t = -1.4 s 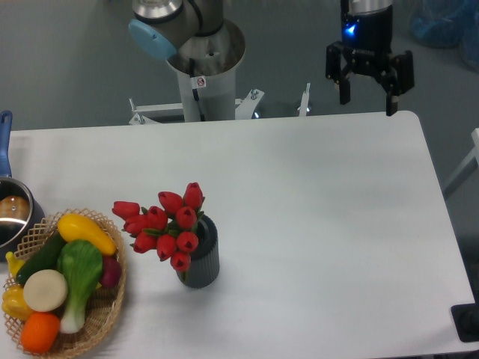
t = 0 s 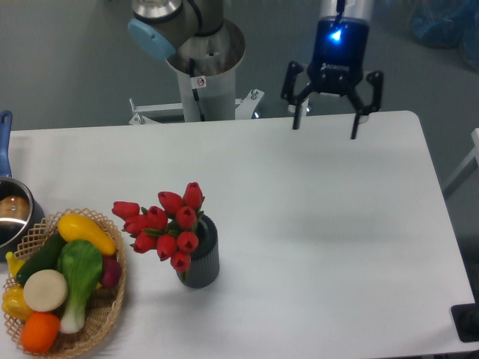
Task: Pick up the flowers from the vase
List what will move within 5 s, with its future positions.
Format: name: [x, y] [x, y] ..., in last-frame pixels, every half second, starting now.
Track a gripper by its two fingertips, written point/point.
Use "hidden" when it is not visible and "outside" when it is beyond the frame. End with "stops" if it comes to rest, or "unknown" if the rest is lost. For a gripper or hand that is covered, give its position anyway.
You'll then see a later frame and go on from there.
gripper: [350, 137]/[297, 128] [319, 147]/[267, 133] [277, 167]/[231, 146] [251, 190]/[210, 164] [233, 210]/[197, 180] [220, 225]/[186, 193] [210, 241]/[178, 207] [203, 243]/[172, 209] [196, 243]/[171, 215] [186, 238]/[175, 225] [188, 235]/[178, 223]

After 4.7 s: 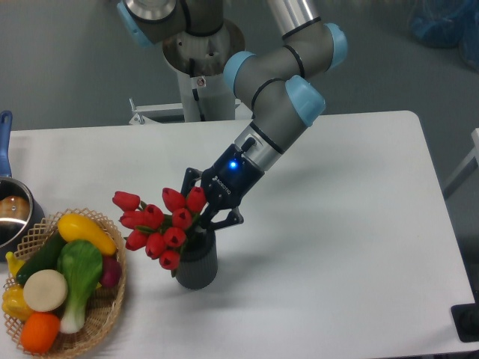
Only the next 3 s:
red tulip bouquet: [165, 227] [169, 217] [166, 193] [184, 174] [209, 154] [234, 134] [294, 141]
gripper: [186, 237]/[176, 226] [192, 229]/[181, 218] [188, 209]/[175, 197] [185, 196]/[172, 183] [189, 177]/[174, 164] [253, 158]/[235, 147] [349, 165]/[330, 160]

